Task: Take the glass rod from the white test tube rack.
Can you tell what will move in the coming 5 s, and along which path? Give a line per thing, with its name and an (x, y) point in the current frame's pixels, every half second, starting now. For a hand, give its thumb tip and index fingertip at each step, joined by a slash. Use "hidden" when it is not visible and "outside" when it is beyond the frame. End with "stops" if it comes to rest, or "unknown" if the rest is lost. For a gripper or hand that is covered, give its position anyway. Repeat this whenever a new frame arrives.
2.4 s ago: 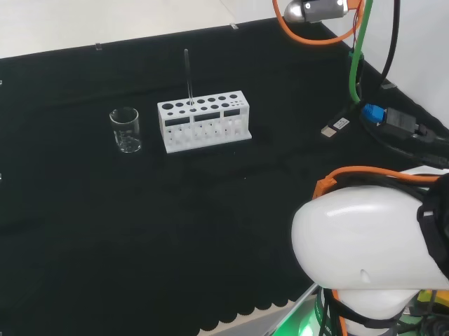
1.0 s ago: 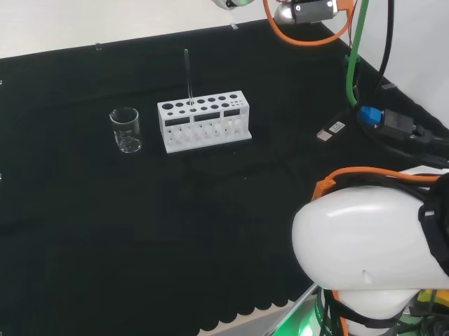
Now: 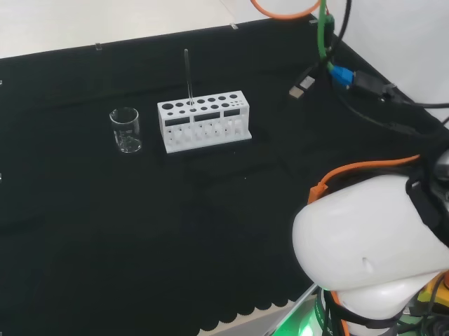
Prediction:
five-fingered robot hand: outside outside outside outside outside (177, 1)/(177, 0) (179, 10)/(179, 0) (181, 18)/(182, 1) (180, 29)/(180, 9) (180, 41)/(180, 21) (180, 47)/(179, 29)

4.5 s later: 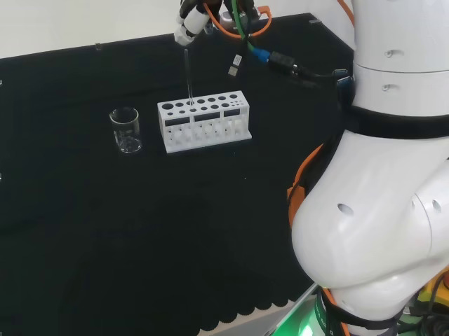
five-fingered robot hand: (180, 41)/(180, 21) (180, 47)/(179, 29) (179, 51)/(178, 35) (180, 62)/(179, 46) (182, 66)/(181, 53) (184, 67)/(181, 57) (187, 68)/(182, 60) (189, 67)/(183, 61) (188, 64)/(183, 59) stops

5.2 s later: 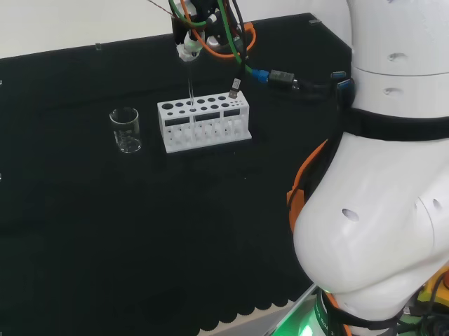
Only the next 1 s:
clear glass rod: (191, 85) (190, 72) (188, 60)
five-fingered robot hand: (187, 57)/(182, 52) (186, 43)/(180, 37) (185, 29)/(180, 22)

